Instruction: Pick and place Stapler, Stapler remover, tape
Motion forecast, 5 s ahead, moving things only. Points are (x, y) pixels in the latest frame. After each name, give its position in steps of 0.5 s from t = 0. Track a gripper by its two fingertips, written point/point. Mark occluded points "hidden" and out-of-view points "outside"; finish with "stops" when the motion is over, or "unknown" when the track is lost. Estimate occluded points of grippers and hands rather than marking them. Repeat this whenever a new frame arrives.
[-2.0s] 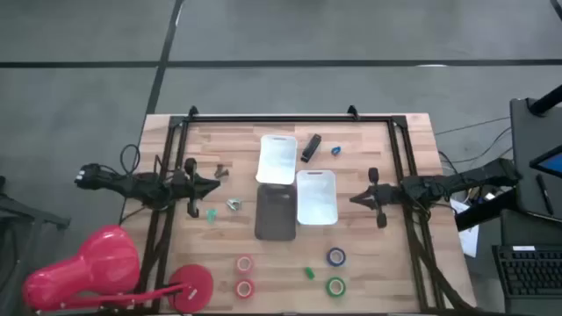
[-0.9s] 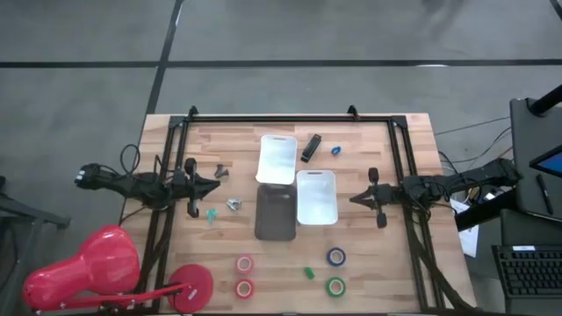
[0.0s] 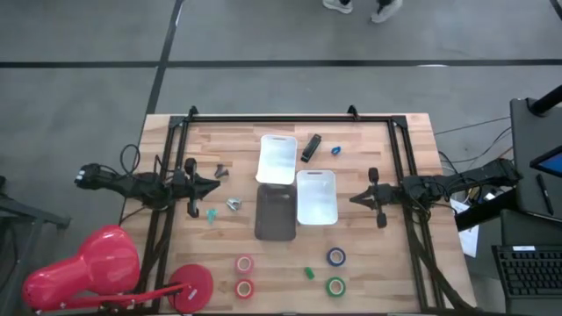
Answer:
blue tape roll: (335, 256) (335, 256) (335, 256) (335, 256) (335, 256) (335, 256) (335, 256) (334, 259) (332, 261) (328, 266) hidden
robot's right gripper: (350, 200)/(350, 200) (350, 200)/(350, 200) (350, 200)/(350, 200) (357, 221)/(357, 221) (345, 236)/(344, 234) (336, 246)/(337, 237) (338, 252)/(339, 242) (337, 254)/(338, 245) (333, 254)/(333, 252) (326, 259)/(326, 256) (311, 218)/(311, 216)

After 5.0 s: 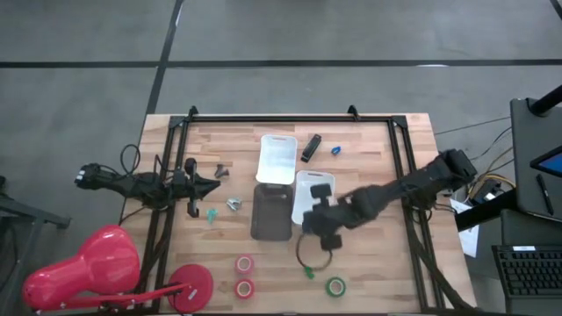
robot's right gripper: (311, 218)/(311, 216) (317, 185)/(317, 183) (320, 186)/(320, 184) (321, 188)/(321, 185) (319, 188)/(319, 182) (318, 200)/(318, 192) (329, 254)/(326, 246) (330, 280)/(327, 270) (336, 285)/(332, 274) (334, 283)/(331, 273) (334, 281)/(333, 278)

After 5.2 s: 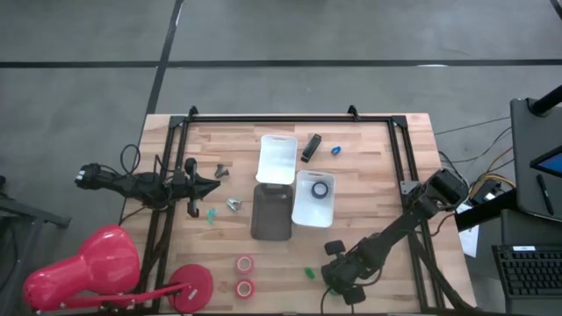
green tape roll: (335, 287) (328, 266) (320, 238) (317, 205) (321, 188) stops
robot's right gripper: (333, 279)/(333, 278) (330, 270)/(329, 268) (320, 229)/(320, 227) (317, 190)/(317, 188) (322, 181)/(322, 179) (319, 183)/(319, 181) (319, 178)/(319, 176) (320, 180)/(320, 178) stops

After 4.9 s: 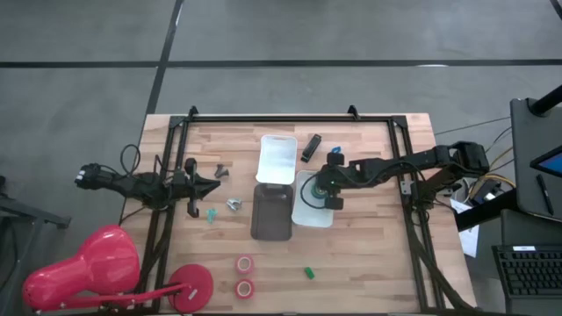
robot's right gripper: (321, 183)/(321, 181) (321, 182)/(321, 178) (317, 182)/(318, 174) (319, 184)/(319, 176) (319, 210)/(318, 204) (317, 244)/(315, 237) (322, 259)/(321, 254) (324, 262)/(324, 258) (341, 215)/(340, 214) (329, 214)/(329, 214) (331, 188)/(331, 188)

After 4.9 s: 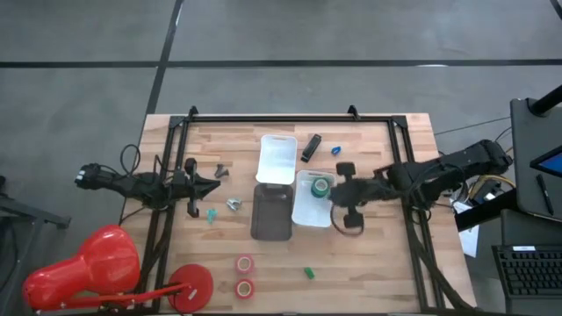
robot's right gripper: (329, 198)/(329, 198) (343, 148)/(343, 148) (346, 142)/(346, 142) (342, 149)/(343, 141) (339, 152)/(338, 138) (338, 155)/(337, 143) (337, 155)/(336, 145) (335, 156)/(334, 148) (335, 154)/(335, 150) (334, 152)/(334, 149) (336, 149)/(336, 146)

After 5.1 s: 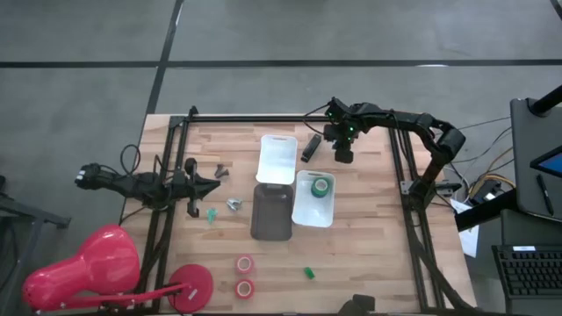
blue staple remover: hidden hidden hidden hidden (284, 202) (283, 205) (281, 209) (281, 213) (283, 216) (282, 221) (277, 229)
robot's right gripper: (336, 149)/(336, 146) (331, 154)/(331, 151) (323, 160)/(322, 157) (311, 177)/(310, 174) (292, 198)/(291, 195) (286, 209)/(284, 205) (282, 211)/(280, 208) (281, 214)/(279, 211) (282, 219)/(281, 215) (283, 222)/(282, 217) (279, 231)/(277, 224)

